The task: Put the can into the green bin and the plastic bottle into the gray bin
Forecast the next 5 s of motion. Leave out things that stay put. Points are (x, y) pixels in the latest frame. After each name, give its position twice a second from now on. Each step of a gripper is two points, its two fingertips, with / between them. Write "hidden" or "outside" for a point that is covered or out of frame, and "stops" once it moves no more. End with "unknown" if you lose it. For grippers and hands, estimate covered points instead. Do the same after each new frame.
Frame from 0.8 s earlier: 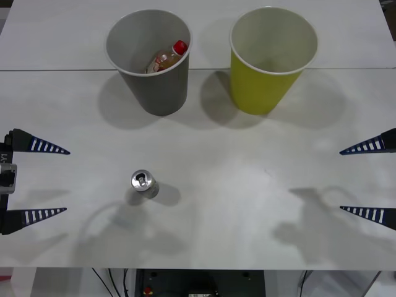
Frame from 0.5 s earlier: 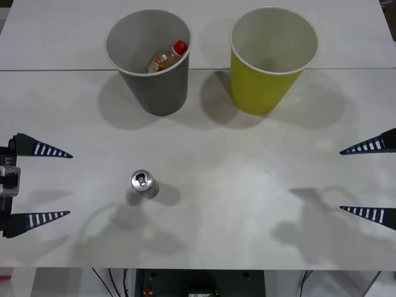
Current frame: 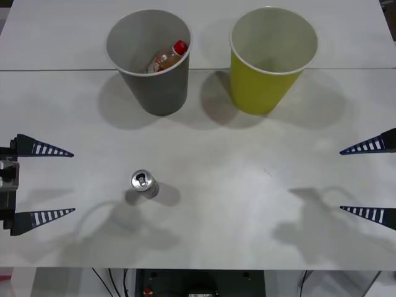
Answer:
black Pepsi can: (145, 184) (145, 184) (145, 184) (145, 184) (145, 184) (145, 184) (145, 184) (146, 184) (147, 182) (148, 173) (147, 160)
robot's left gripper: (71, 209)/(70, 159) (91, 211)/(87, 165) (105, 213)/(99, 171) (119, 213)/(110, 173) (133, 209)/(121, 172) (148, 205)/(134, 170) (159, 198)/(143, 165) (164, 192)/(152, 168) (159, 180)/(158, 178) (159, 171)/(158, 169) (158, 162)/(157, 159)

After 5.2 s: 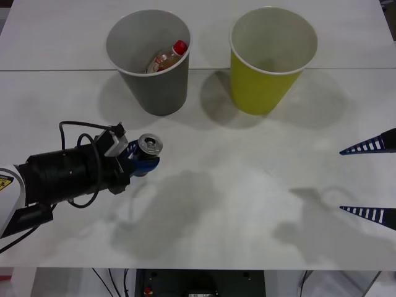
black Pepsi can: (146, 155) (144, 136) (176, 113) (208, 65) (233, 41) (252, 37) (268, 35) (269, 50) (270, 65) (271, 73) (271, 74)
robot's left gripper: (156, 154)/(155, 152) (148, 136)/(147, 133) (183, 116)/(182, 113) (216, 65)/(214, 63) (248, 19)/(245, 17) (273, 4)/(270, 3) (290, 11)/outside (266, 7)/outside (198, 27)/(172, 2) (150, 85)/(131, 47) (115, 134)/(106, 89)

